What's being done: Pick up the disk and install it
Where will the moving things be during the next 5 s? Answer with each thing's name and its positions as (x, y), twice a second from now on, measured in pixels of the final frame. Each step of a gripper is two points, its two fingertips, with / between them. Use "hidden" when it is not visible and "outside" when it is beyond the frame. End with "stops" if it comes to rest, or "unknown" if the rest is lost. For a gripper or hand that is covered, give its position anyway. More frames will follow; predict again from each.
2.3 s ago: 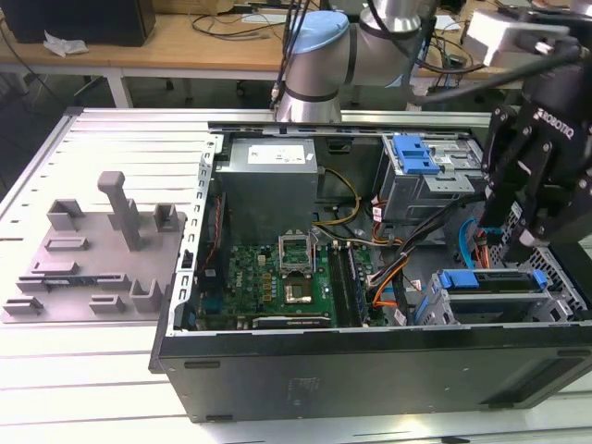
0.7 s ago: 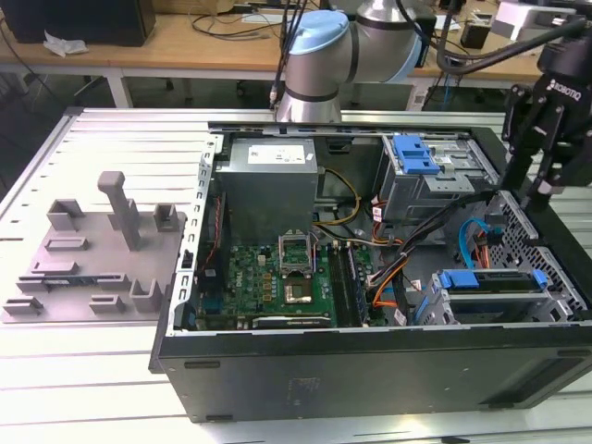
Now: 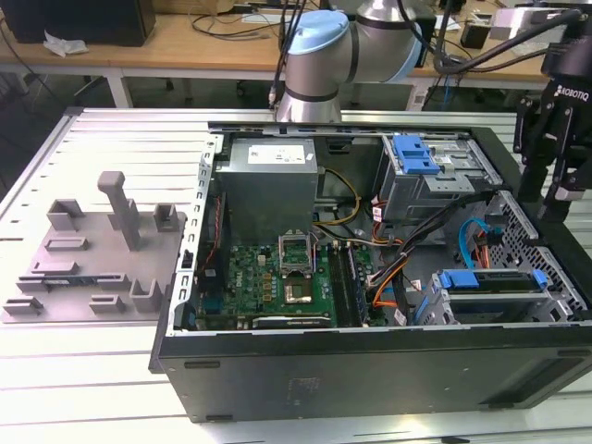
gripper: (528, 198)/(552, 215) (523, 199)/(543, 217) (518, 204)/(534, 222) (513, 211)/(522, 222) (506, 204)/(514, 214) (502, 203)/(510, 213) (505, 206)/(513, 214) (500, 209)/(508, 217) (500, 213)/(508, 221) (498, 211)/(506, 218) (496, 208)/(504, 215)

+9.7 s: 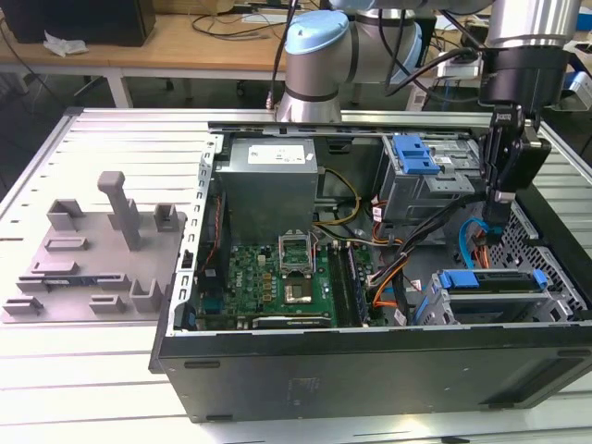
red-orange power cable with black connector: (485, 243) (488, 245) (491, 247) (493, 249) (495, 252) (499, 254) (497, 253) (496, 252) (494, 251) stops
gripper: (497, 218)/(499, 219) (504, 219)/(507, 221) (510, 228)/(513, 230) (508, 230)/(510, 233) (516, 241)/(518, 243) (518, 248)/(520, 251) (513, 244)/(515, 247) (516, 242)/(518, 245) (514, 239)/(517, 243) (507, 231)/(509, 235) (509, 234)/(511, 238)

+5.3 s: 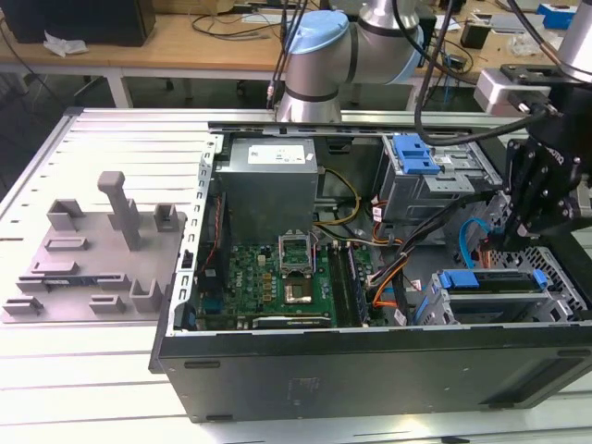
red-orange power cable with black connector: (492, 251) (497, 254) (500, 256) stops
gripper: (513, 238)/(515, 242) (518, 244)/(520, 249) (522, 252)/(525, 257) stops

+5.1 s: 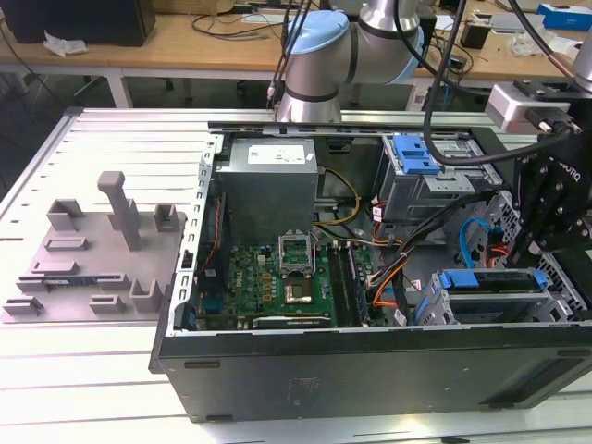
gripper: (523, 254)/(526, 259) (522, 255)/(525, 260) (522, 256)/(525, 260) (522, 257)/(525, 261) (521, 257)/(524, 262) (520, 258)/(523, 263) (520, 259)/(523, 264) (519, 260)/(522, 265) (518, 262)/(521, 266) stops

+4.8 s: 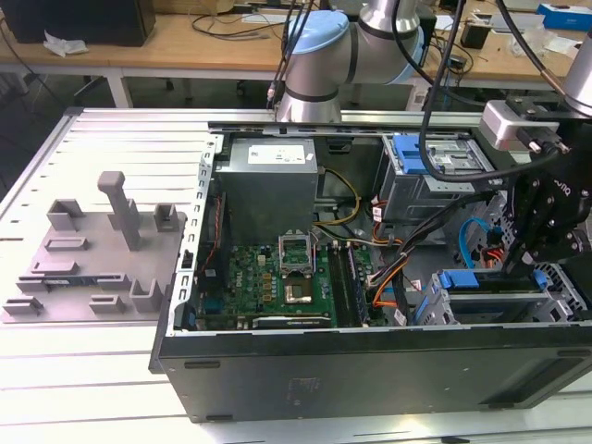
gripper: (517, 264)/(520, 269) (516, 266)/(519, 271) (516, 267)/(519, 272) (516, 259)/(524, 274) (528, 243)/(537, 258) (534, 234)/(545, 248) (535, 234)/(545, 248) (535, 234)/(545, 248) (531, 229)/(541, 243) (502, 222)/(510, 234) (498, 224)/(506, 236)

